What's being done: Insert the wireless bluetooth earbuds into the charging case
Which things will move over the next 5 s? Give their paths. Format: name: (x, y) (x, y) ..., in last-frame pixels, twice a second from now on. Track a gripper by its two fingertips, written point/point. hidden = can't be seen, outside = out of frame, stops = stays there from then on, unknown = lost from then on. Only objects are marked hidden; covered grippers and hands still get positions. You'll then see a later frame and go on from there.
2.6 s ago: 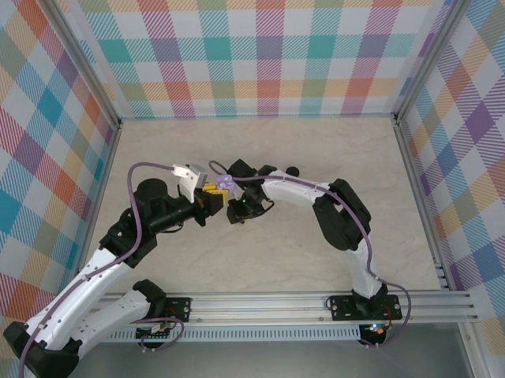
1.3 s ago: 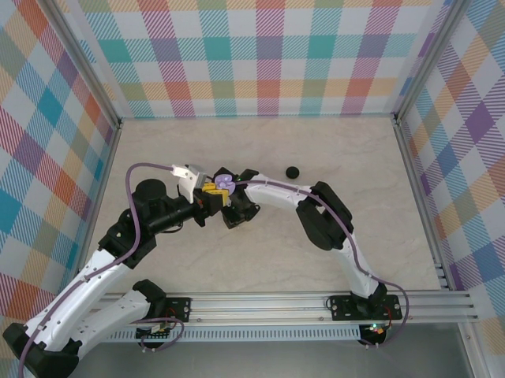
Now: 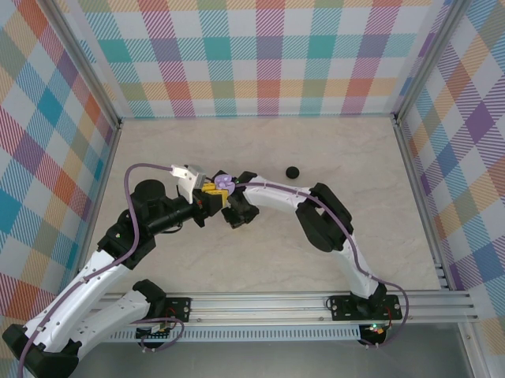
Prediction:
robot's right gripper: (238, 220)/(242, 217) (252, 213)/(256, 211) (277, 213)/(281, 212) stops

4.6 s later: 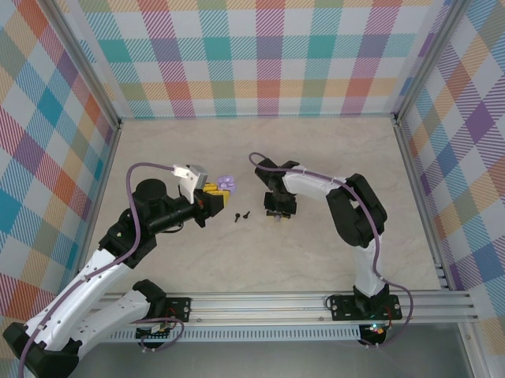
purple charging case: (226, 184) (226, 184) (230, 185) (239, 189) (249, 192) (258, 191) (264, 192) stops
robot's left gripper: (223, 189)/(227, 193) (223, 189)/(227, 193) (227, 189)/(231, 192) (236, 192)/(240, 193) (248, 193)/(252, 195) (258, 192)/(261, 194) (262, 194)/(265, 197) stops
robot's right gripper: (277, 211)/(285, 212) (278, 212)/(284, 212) (283, 210)/(288, 210) (294, 201)/(299, 201) (292, 188)/(297, 188) (286, 179)/(290, 178) (276, 174)/(281, 173) (272, 174)/(277, 173) (270, 175)/(275, 174) stops

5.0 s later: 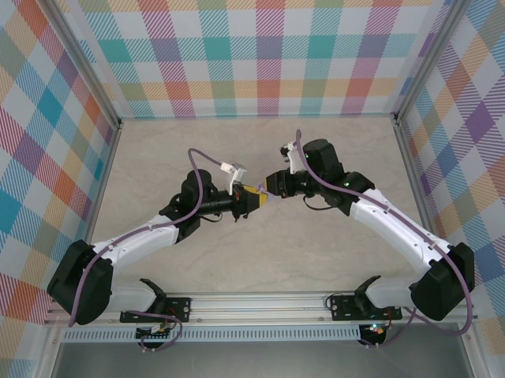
robot's right gripper: (267, 178)/(272, 177) (267, 179)/(272, 177) (266, 179)/(271, 177) (264, 181)/(272, 178) (265, 180)/(275, 177) (269, 179)/(280, 176) (271, 179)/(282, 176) (278, 178)/(289, 175) (282, 175)/(288, 174) (277, 179)/(279, 178) (276, 177)/(278, 176)

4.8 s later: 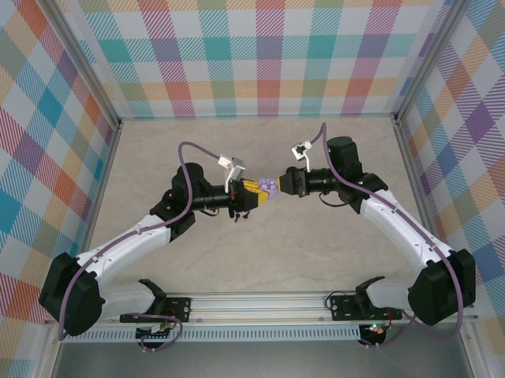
purple charging case: (268, 188) (268, 187) (264, 178) (259, 170) (254, 166) (255, 169) stops
robot's left gripper: (266, 191)/(267, 194) (267, 189)/(268, 192) (262, 184)/(264, 187) (253, 165)/(256, 166) (251, 167)/(254, 167) (254, 171)/(258, 170) (248, 172)/(259, 170) (227, 171)/(242, 170) (217, 178)/(234, 179) (217, 191)/(234, 192) (215, 193)/(232, 193)
robot's right gripper: (275, 179)/(277, 178) (278, 177)/(280, 175) (287, 179)/(290, 178) (295, 183)/(299, 182) (297, 185)/(302, 184) (297, 188)/(302, 187) (300, 190)/(308, 189) (299, 191)/(311, 189) (291, 176)/(307, 174) (290, 166)/(307, 164) (288, 168)/(304, 166)

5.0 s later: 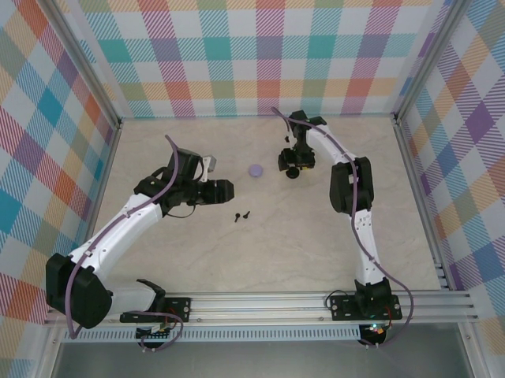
black charging case: (293, 172) (294, 172) (294, 182) (290, 203) (281, 210) stops
robot's left gripper: (215, 193)/(232, 193) (214, 194)/(231, 195) (213, 197)/(230, 197) (216, 200)/(233, 201) (221, 202)/(237, 203) (238, 207)/(251, 208) (271, 211)/(277, 211) (282, 220)/(284, 219) (280, 219)/(282, 219) (274, 218)/(276, 218) (271, 213)/(274, 213)
robot's right gripper: (288, 168)/(304, 166) (290, 171)/(304, 169) (292, 176)/(304, 174) (286, 200)/(299, 201) (276, 203)/(291, 205) (278, 196)/(295, 199) (286, 193)/(293, 194) (283, 197)/(289, 197) (286, 201)/(292, 202) (295, 211)/(302, 211) (294, 218)/(301, 218)

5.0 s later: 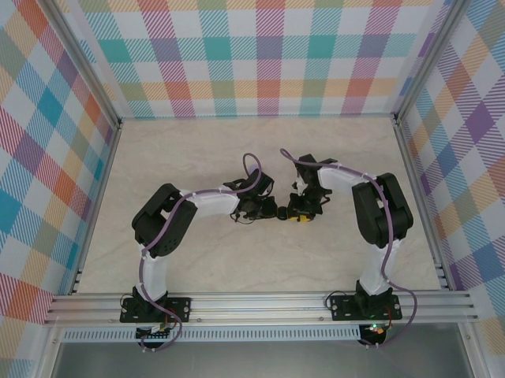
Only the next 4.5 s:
black charging case: (282, 213) (282, 213) (282, 213) (282, 213) (282, 213) (282, 213) (281, 213) (280, 213) (278, 208) (271, 185)
robot's left gripper: (271, 213)/(274, 213) (260, 207)/(267, 207) (261, 208)/(271, 207) (267, 213)/(276, 211) (272, 215)/(281, 212) (276, 214)/(283, 211) (277, 213)/(283, 211) (280, 211)/(284, 209) (275, 211)/(278, 209) (267, 178)/(270, 178)
robot's right gripper: (294, 218)/(301, 218) (296, 214)/(303, 214) (291, 204)/(297, 205) (289, 206)/(294, 207) (289, 208)/(293, 209) (288, 208)/(292, 209) (288, 208)/(292, 209) (289, 208)/(293, 209) (292, 197)/(299, 200) (292, 177)/(300, 178)

